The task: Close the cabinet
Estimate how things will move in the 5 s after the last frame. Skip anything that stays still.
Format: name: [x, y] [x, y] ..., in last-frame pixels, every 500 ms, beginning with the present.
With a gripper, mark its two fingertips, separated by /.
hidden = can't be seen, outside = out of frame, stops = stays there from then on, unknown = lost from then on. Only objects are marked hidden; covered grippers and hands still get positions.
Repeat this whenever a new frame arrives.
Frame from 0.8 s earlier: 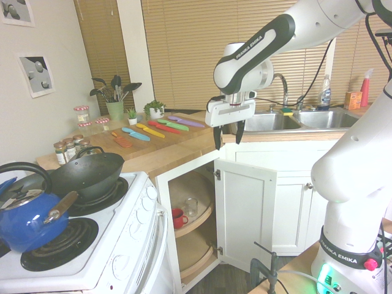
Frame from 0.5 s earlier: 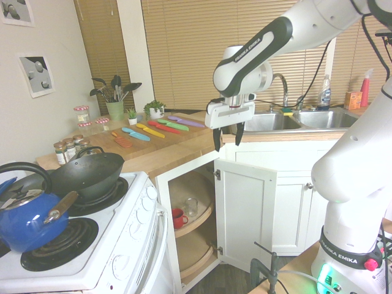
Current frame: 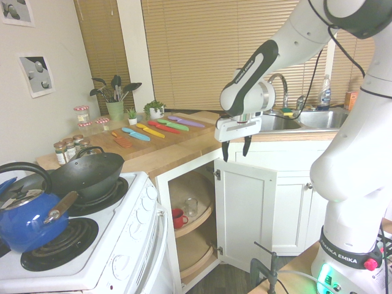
robot gripper: [225, 162]/[244, 156] [237, 161]/[254, 157] [251, 160]/[266, 157] [258, 161]/[273, 161] [257, 164]/[272, 165] [257, 167]/[271, 169] [257, 168]/[271, 170] [260, 169]/[269, 171] [264, 172]/[268, 172] [261, 173]/[264, 173] [255, 175]/[258, 174]

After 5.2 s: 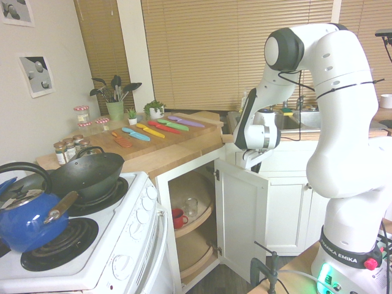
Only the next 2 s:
white cabinet door: [242, 221] [236, 224] [227, 228] [216, 229] [209, 228]
robot gripper: [252, 176]/[255, 175] [243, 179]/[246, 179] [231, 183]/[234, 182] [218, 183]/[221, 183] [210, 182]/[213, 181]

